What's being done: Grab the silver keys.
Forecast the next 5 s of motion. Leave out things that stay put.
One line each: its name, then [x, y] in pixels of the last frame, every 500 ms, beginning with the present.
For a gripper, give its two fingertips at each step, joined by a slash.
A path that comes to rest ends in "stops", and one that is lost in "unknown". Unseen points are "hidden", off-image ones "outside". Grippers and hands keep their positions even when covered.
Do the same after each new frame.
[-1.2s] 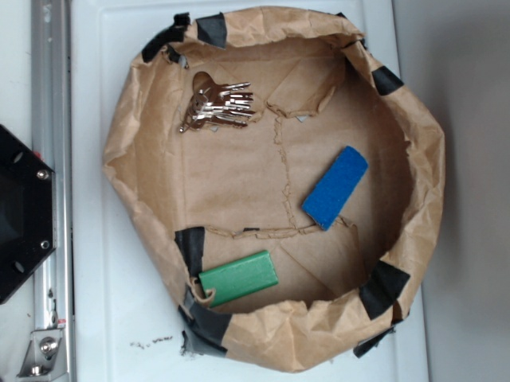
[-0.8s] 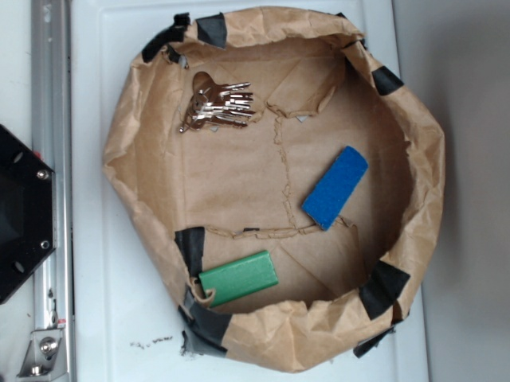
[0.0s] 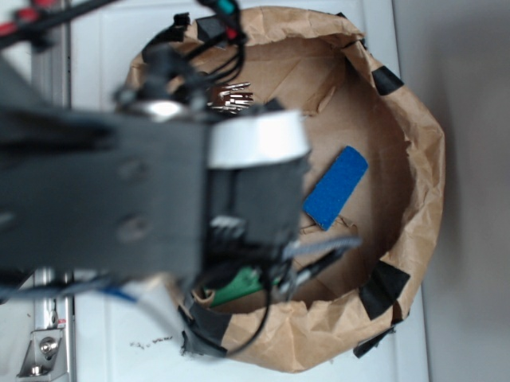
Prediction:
robot's right gripper: [205, 163]/[258, 244] [253, 142]/[306, 208] [206, 137]/[257, 198] [220, 147]/[266, 205] [229, 139]/[273, 198] [223, 115]/[261, 175] [208, 109]/[242, 173] [215, 107]/[250, 171] [214, 118]/[240, 180] [218, 123]/[240, 183] [217, 140]/[227, 165]

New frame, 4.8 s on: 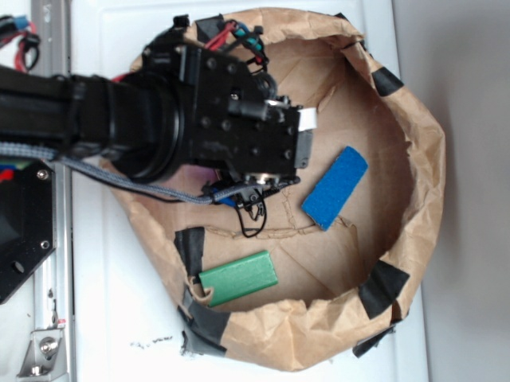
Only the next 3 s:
robot's right gripper: [218, 134]/[232, 172] [216, 144]/[222, 160] [216, 143]/[223, 160] [216, 136]/[223, 153] [251, 156]/[261, 175] [244, 153]/[252, 172] [235, 176]/[241, 197]

